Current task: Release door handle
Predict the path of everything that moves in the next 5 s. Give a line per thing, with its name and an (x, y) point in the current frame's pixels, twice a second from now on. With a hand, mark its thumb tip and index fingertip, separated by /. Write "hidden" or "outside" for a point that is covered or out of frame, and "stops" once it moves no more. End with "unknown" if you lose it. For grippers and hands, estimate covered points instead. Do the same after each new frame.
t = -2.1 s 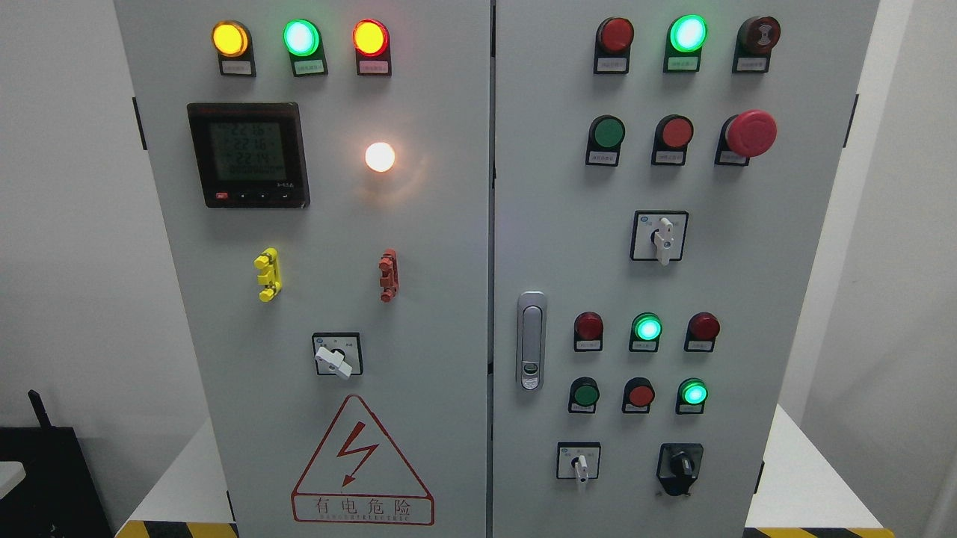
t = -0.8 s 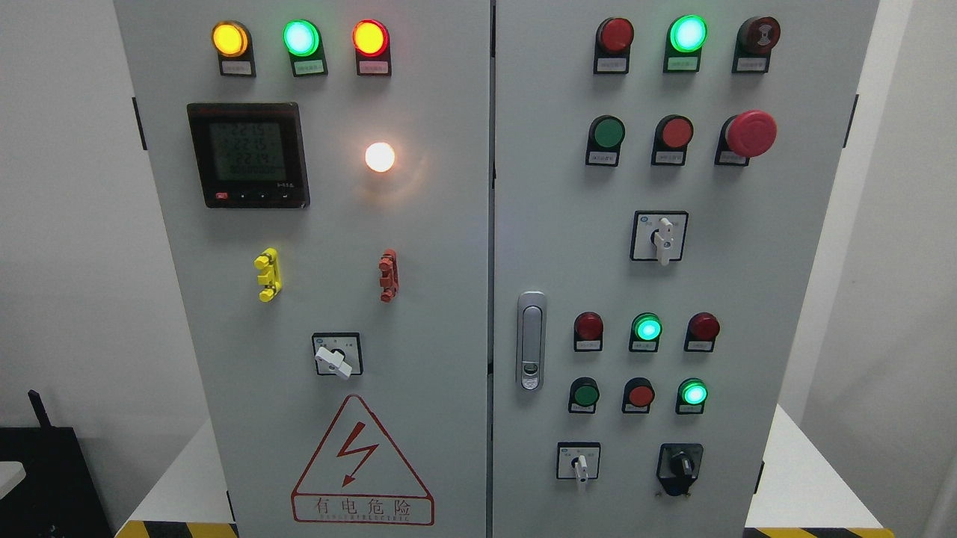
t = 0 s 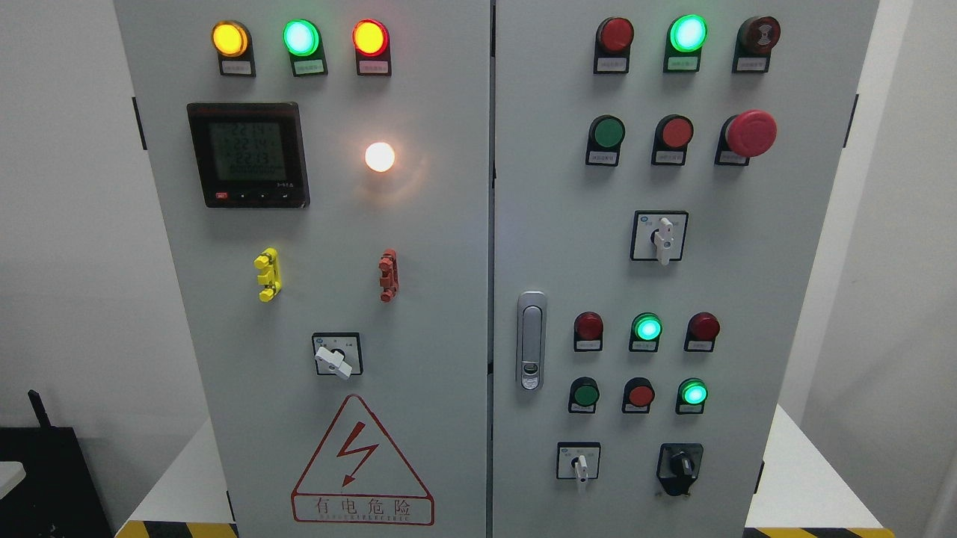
right robot hand: outside outside outside (571, 537)/(609, 472) (560, 531)/(597, 458) (540, 520)/(579, 434) (522, 511)/(560, 413) (512, 504)/(546, 406) (512, 488)/(545, 392) (507, 482)/(535, 387) (505, 478)/(534, 385)

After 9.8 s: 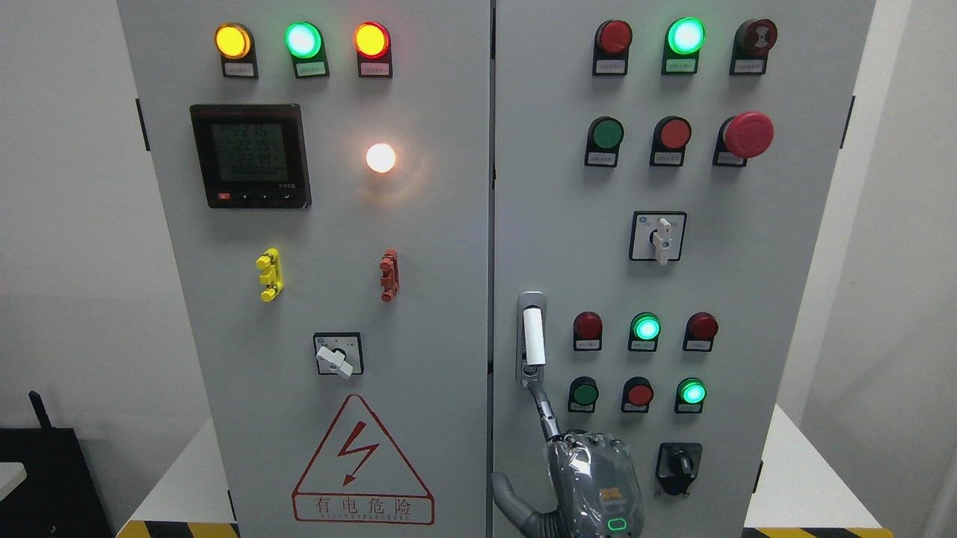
right robot hand: (498, 477)/(529, 381) (499, 474)/(529, 381) (499, 471)/(529, 381) (497, 471)/(529, 381) (494, 471)/(529, 381) (492, 476)/(526, 384) (489, 486)/(520, 396) (488, 501)/(512, 430) (497, 517)/(521, 491) (508, 523)/(543, 532) (523, 518)/(564, 530)

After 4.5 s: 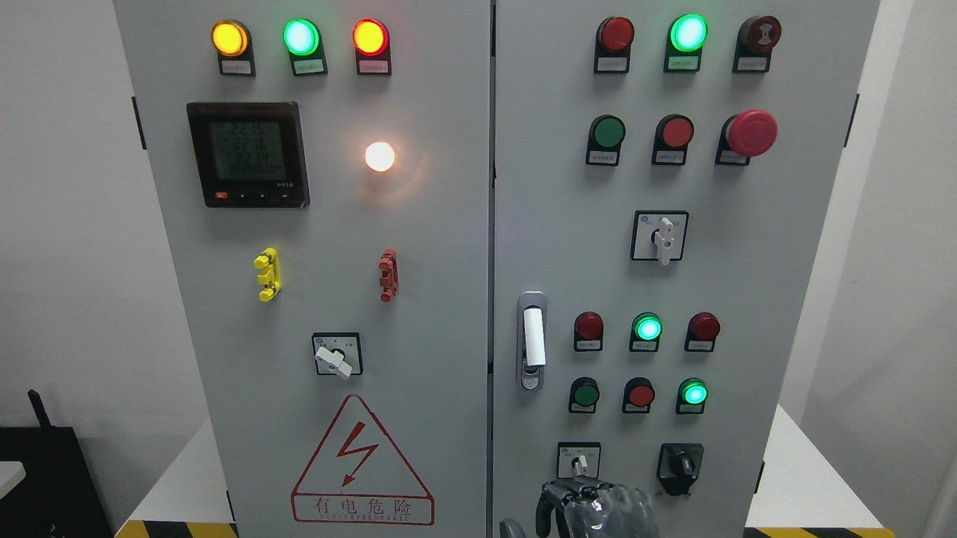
right robot hand: (508, 523)/(543, 532) (523, 518)/(564, 530) (537, 513)/(585, 528) (540, 504)/(598, 526) (537, 487)/(596, 507) (535, 467)/(594, 490) (533, 445)/(592, 470) (532, 425)/(590, 451) (532, 414)/(588, 444) (531, 409)/(586, 439) (532, 400)/(586, 431)

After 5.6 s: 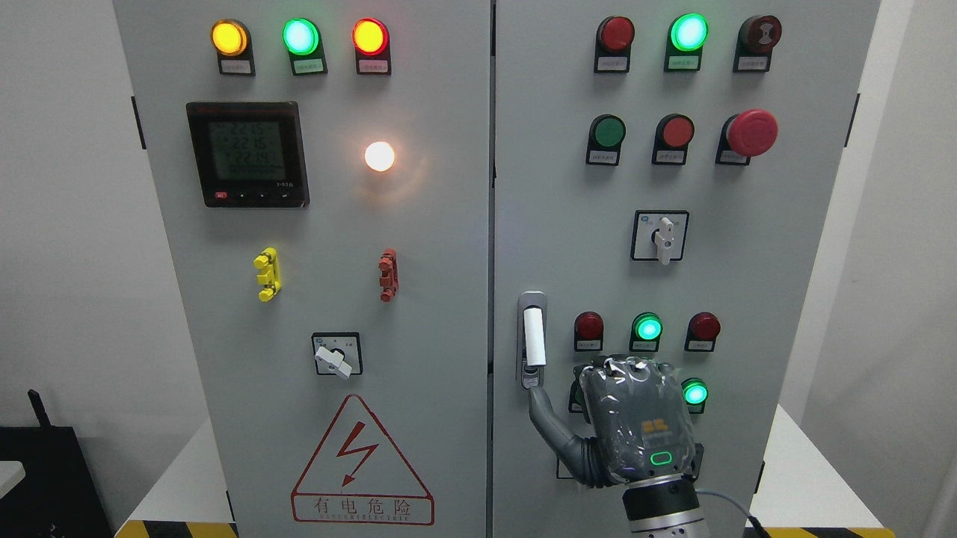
right robot hand: (535, 389)/(588, 421) (533, 385)/(585, 419) (531, 382)/(583, 416) (529, 379)/(580, 413) (526, 375)/(577, 411) (524, 375)/(575, 410) (520, 374)/(572, 409) (521, 370)/(572, 407) stops

